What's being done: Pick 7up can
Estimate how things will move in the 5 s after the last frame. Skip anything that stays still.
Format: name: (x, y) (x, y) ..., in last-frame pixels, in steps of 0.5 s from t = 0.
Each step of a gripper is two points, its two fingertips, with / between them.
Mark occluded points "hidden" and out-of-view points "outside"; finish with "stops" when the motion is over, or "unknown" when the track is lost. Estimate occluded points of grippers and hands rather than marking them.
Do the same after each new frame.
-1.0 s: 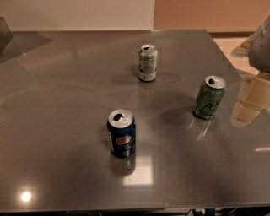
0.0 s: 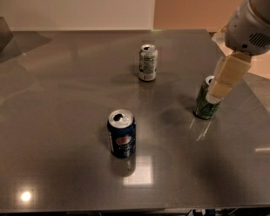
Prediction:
white and green 7up can: (148, 63) (148, 63) (148, 63) (148, 63) (148, 63) (148, 63) (148, 63) (148, 62) (147, 61) (147, 55) (148, 49)
robot gripper: (212, 101)/(214, 39) (189, 83)/(194, 35) (168, 71)/(174, 40) (157, 67)/(159, 43) (148, 66)/(150, 46) (142, 67)/(144, 47) (139, 68)/(141, 49) (142, 64)/(143, 56) (142, 62)/(143, 54) (143, 56)/(144, 47) (145, 51)/(145, 40)

